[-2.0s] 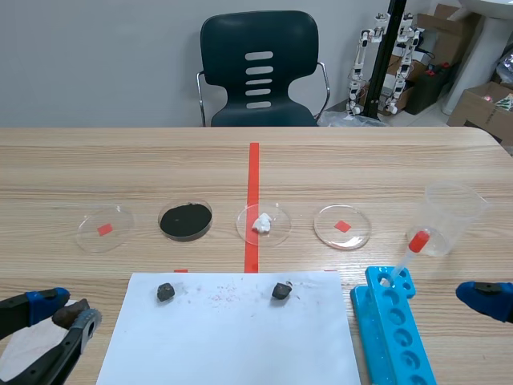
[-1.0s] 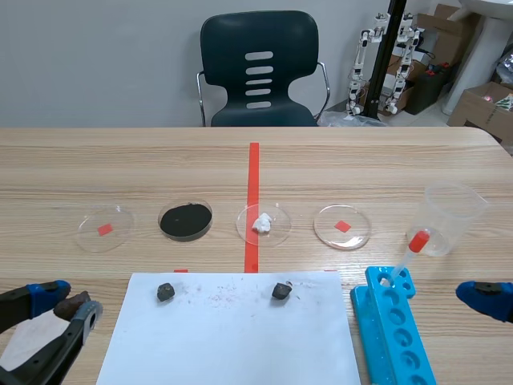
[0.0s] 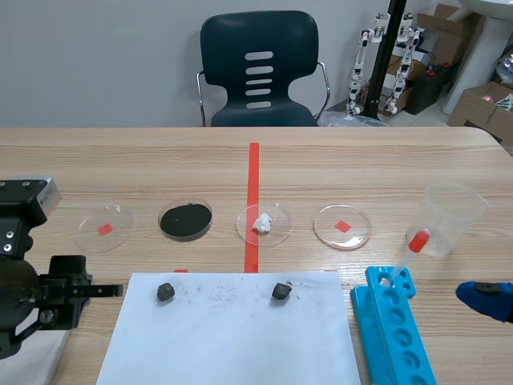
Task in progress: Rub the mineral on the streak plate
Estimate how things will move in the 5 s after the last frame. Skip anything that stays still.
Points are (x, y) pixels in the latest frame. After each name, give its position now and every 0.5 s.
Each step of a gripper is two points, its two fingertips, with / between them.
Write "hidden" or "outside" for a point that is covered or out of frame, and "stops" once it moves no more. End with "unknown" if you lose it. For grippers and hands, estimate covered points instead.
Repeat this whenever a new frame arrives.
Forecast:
robot's left gripper: (70, 292)/(87, 290) (44, 303)/(60, 301) (35, 309)/(50, 307) (41, 312)/(57, 310) (33, 313)/(48, 312) (50, 313)/(65, 312) (33, 314)/(48, 313) (46, 313)/(60, 312) (14, 316)/(30, 316) (53, 312)/(67, 311) (22, 310)/(37, 310)

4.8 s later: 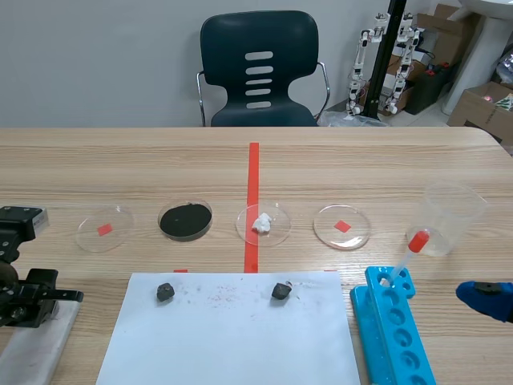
robot's left gripper: (34, 311)/(50, 311) (40, 310)/(55, 309) (54, 308)/(68, 308) (39, 308)/(54, 308) (30, 309)/(45, 309) (53, 311)/(67, 310) (36, 312)/(51, 312) (54, 311)/(68, 311) (14, 314)/(30, 315) (28, 275)/(44, 277) (102, 226)/(116, 232)

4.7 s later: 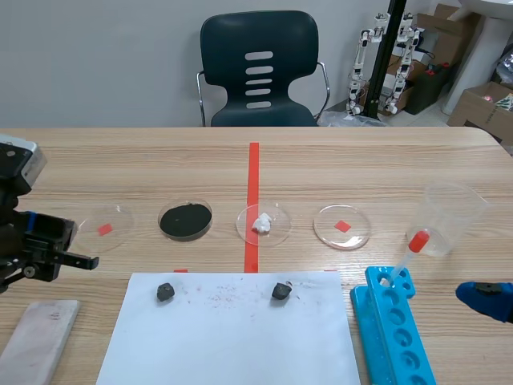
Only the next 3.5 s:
robot's left gripper: (53, 226)/(69, 229) (124, 240)/(138, 248) (134, 291)/(149, 300) stops

